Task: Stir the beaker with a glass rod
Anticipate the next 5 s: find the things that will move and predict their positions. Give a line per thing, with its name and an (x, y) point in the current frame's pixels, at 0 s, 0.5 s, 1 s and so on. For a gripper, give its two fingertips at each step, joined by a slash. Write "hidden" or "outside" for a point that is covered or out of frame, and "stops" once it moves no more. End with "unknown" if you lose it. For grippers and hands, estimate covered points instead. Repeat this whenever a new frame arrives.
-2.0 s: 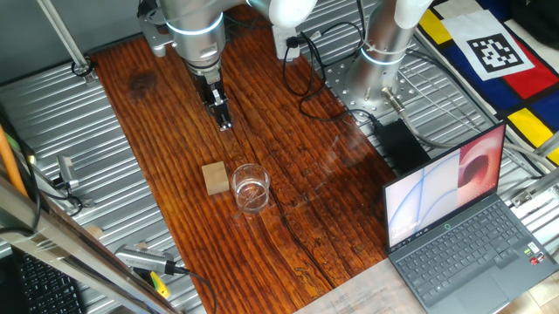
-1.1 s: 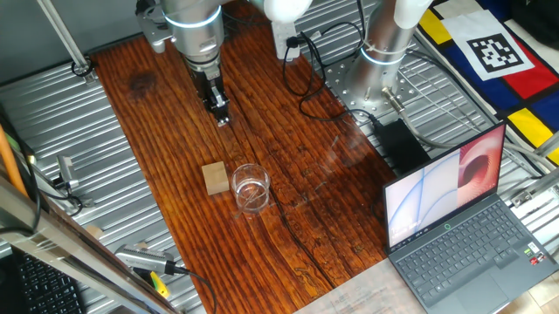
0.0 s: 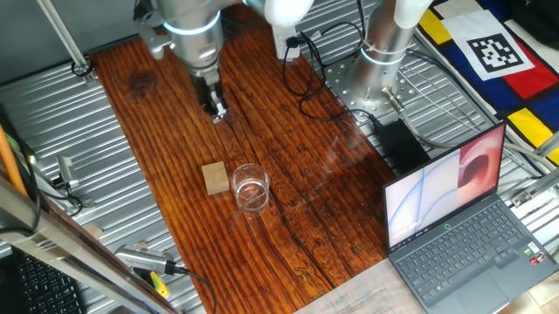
gripper: (216, 119)/(216, 119) (213, 125)/(213, 125) (213, 125)/(213, 125) (214, 125)/(214, 125) (214, 125)/(214, 125) (216, 126)/(216, 126) (228, 145)/(225, 144) (244, 172)/(237, 168) (252, 188)/(245, 184) stops

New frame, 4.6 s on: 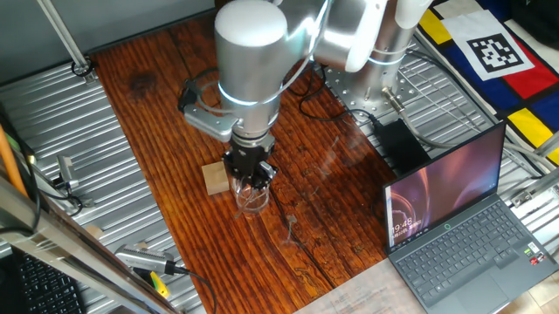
gripper: (253, 190)/(246, 187) (253, 192)/(246, 188) (253, 191)/(246, 187) (253, 191)/(246, 188) (253, 192)/(246, 189) (253, 195)/(245, 192) (251, 199)/(243, 196) (251, 205)/(244, 201) stops

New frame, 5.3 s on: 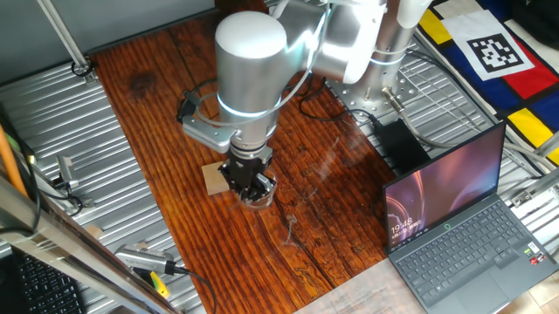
glass rod: (245, 196) (243, 193) (240, 183) (239, 176) (238, 169) (239, 166) (240, 165) (240, 164) (240, 170) (246, 167) (246, 166)
gripper: (247, 202)/(245, 201) (246, 199)/(244, 197) (245, 191)/(243, 189) (242, 185)/(239, 184) (238, 183)/(236, 181) (240, 180)/(237, 178) (241, 178)/(239, 177) (241, 180)/(238, 179) (240, 186)/(238, 184) (247, 184)/(245, 182) (248, 181)/(245, 180)

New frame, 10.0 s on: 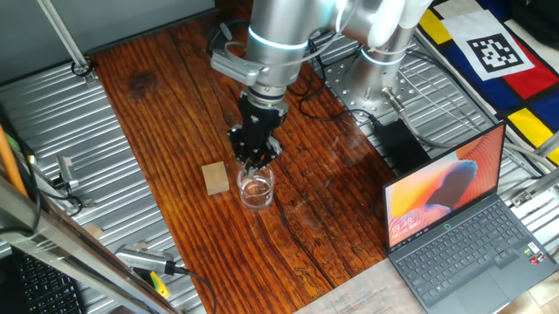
glass rod: (250, 158) (242, 162) (242, 164) (241, 166) (241, 168) (241, 172) (241, 174) (241, 181) (242, 188) (242, 196) (242, 198)
gripper: (250, 175)/(248, 174) (242, 180)/(240, 178) (243, 180)/(240, 178) (243, 181)/(240, 180) (241, 182)/(239, 181) (242, 184)/(239, 183) (242, 187)/(239, 186) (241, 190)/(239, 189) (243, 191)/(238, 188) (245, 191)/(237, 187) (248, 176)/(241, 173)

